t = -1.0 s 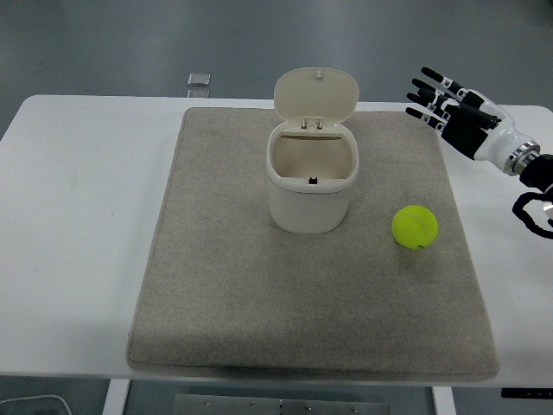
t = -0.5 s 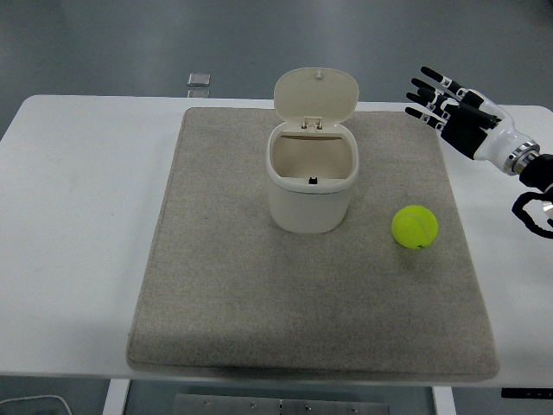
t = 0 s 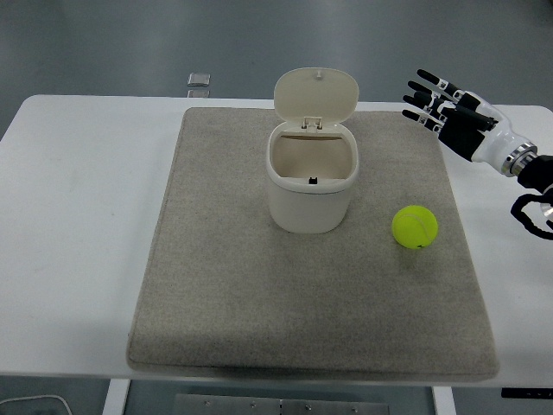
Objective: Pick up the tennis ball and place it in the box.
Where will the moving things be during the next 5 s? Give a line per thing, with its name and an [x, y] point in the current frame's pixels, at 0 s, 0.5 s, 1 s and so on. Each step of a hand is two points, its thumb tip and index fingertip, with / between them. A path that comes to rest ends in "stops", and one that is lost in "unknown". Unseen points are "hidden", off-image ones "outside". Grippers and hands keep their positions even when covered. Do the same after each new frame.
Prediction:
black and white robot hand: [416, 95]/[418, 72] [416, 95]/[418, 72] [419, 103]/[422, 76] [424, 138]/[424, 96] [436, 184]/[418, 130] [425, 218]/[396, 162] [428, 237]/[395, 182] [428, 250]/[396, 196] [426, 253]/[394, 200] [424, 251]/[395, 203] [420, 244]/[395, 204]

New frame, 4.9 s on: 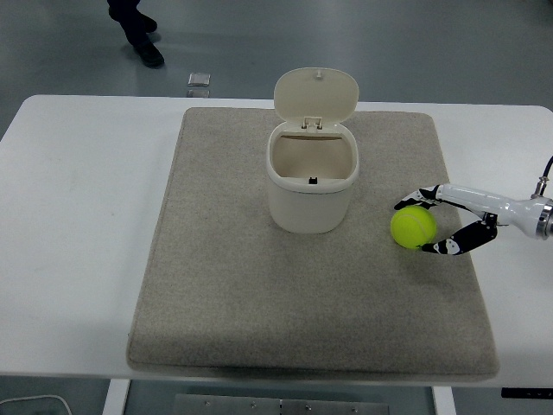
yellow tennis ball: [413, 227] [412, 216] [422, 146] [369, 141] [334, 139] [332, 145] [324, 178] [318, 176] stops
black and white robot hand: [421, 247]/[395, 207] [418, 235]/[396, 195] [428, 169]/[404, 121] [375, 163]/[351, 114] [339, 162]/[318, 112] [337, 168]/[316, 119] [342, 178]/[316, 113] [373, 176]/[341, 112] [420, 142]/[405, 91] [423, 100]/[437, 72] [432, 90]/[442, 79]

